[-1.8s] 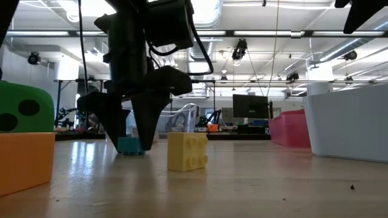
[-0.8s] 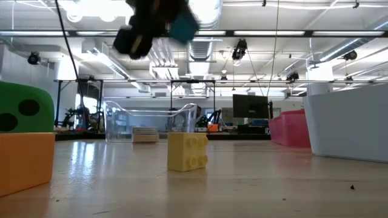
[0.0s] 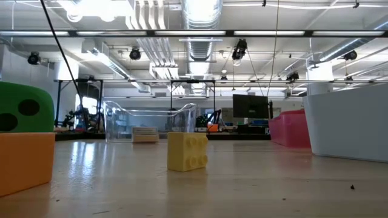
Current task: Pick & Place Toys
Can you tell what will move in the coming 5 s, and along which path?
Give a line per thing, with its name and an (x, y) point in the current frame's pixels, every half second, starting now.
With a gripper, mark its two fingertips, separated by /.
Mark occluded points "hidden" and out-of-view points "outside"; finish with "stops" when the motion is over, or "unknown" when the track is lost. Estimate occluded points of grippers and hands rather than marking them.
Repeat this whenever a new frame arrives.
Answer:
robot's left gripper: outside outside outside outside outside outside (136, 15)/outside (55, 60)/(76, 47) (38, 64)/(44, 43) (43, 63)/(55, 40) (40, 64)/(51, 40)
robot's right gripper: outside outside outside outside outside outside (380, 28)/(383, 42) (382, 73)/outside (379, 85)/(384, 93) (367, 99)/(371, 106) (371, 116)/(375, 121)

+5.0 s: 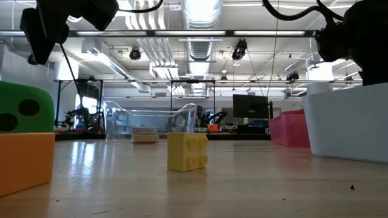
green foam die: (22, 122) (22, 122) (23, 122) (24, 122) (22, 122) (21, 121) (19, 121) (13, 119) (8, 119) (23, 110) (59, 94)
robot's left gripper: (40, 64)/(51, 40) (33, 69)/(43, 47) (21, 76)/(28, 46) (12, 99)/(22, 66) (24, 105)/(40, 79) (17, 108)/(28, 85) (16, 105)/(22, 63) outside outside outside (55, 90)/(61, 69)
robot's right gripper: (371, 116)/(375, 121) (372, 108)/(376, 116) (374, 91)/(379, 111) (354, 53)/(358, 77) (348, 50)/(353, 73) (347, 49)/(352, 73) (348, 49)/(353, 72) (347, 39)/(350, 66) (344, 31)/(348, 61) outside/(304, 28) outside

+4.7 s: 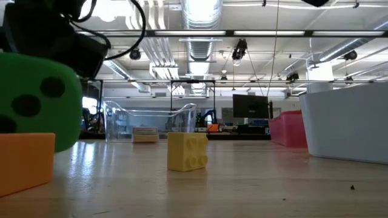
green foam die: (34, 104) (76, 87) (118, 69) (141, 50) (159, 30) (171, 16) (172, 9) (166, 4) (168, 6) (171, 9) (177, 10)
robot's left gripper: (23, 108)/(29, 82) (71, 83)/(77, 64) (103, 76)/(108, 59) (142, 37)/(144, 18) (152, 24)/(154, 8) (155, 15)/outside (157, 10)/outside (155, 4)/outside (158, 4)/outside (157, 20)/outside (156, 21)/outside
robot's right gripper: outside outside outside/(244, 5) outside/(246, 35) outside/(226, 26) outside/(203, 14) outside/(187, 15) outside/(168, 18) outside/(172, 18) outside/(180, 10) outside/(187, 4)

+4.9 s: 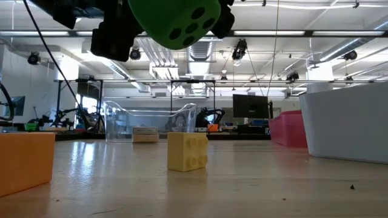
green foam die: (174, 8) (187, 17) (241, 26) (284, 46) (322, 62) (334, 70) (344, 88) (344, 97) hidden hidden hidden
robot's left gripper: (156, 20)/outside (138, 54)/(154, 7) (124, 63)/(141, 17) (113, 59)/(127, 14) (110, 61)/(124, 17) stops
robot's right gripper: outside/(186, 6) outside/(199, 12) outside/(241, 20) (281, 25)/(285, 35) (320, 50)/(326, 52) (329, 58)/(335, 58) (338, 78)/(344, 76) (338, 90)/(340, 87) (330, 99)/(332, 96) (323, 112)/(325, 108) (318, 115)/(320, 112)

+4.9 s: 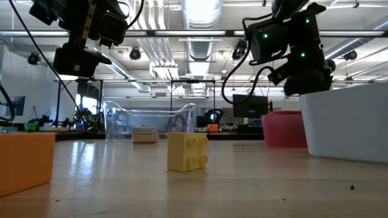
robot's left gripper: (109, 62)/(123, 18) (109, 62)/(123, 18) (108, 62)/(122, 17) (108, 62)/(122, 18) (104, 60)/(117, 14) (102, 59)/(114, 12) (54, 86)/(66, 43) (7, 83)/(1, 29) outside (1, 75)/outside outside
robot's right gripper: (320, 117)/(323, 113) (314, 109)/(324, 103) (310, 85)/(322, 85) (315, 93)/(315, 93) (321, 112)/(321, 112) (302, 85)/(302, 85) (267, 40)/(267, 41) (214, 19)/(217, 47) (180, 46)/(180, 78) (168, 105)/(162, 120) (196, 143)/(177, 144)

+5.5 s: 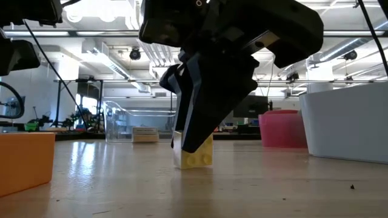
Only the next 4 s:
yellow toy brick: (193, 150) (201, 123) (229, 51) (301, 29) (359, 63) hidden hidden hidden hidden
robot's left gripper: outside outside (21, 59)/outside (54, 51)/outside (74, 81)/(87, 36) (83, 86)/(111, 36) (37, 106)/(70, 57) (28, 108)/(60, 57) (28, 108)/(60, 57)
robot's right gripper: (187, 144)/(181, 144) (189, 126)/(186, 129) (206, 27)/(207, 40) (279, 24)/(282, 34) (348, 58)/(353, 65) (353, 94)/(358, 98) (345, 102)/(349, 105) (344, 117)/(348, 119) (344, 117)/(348, 119)

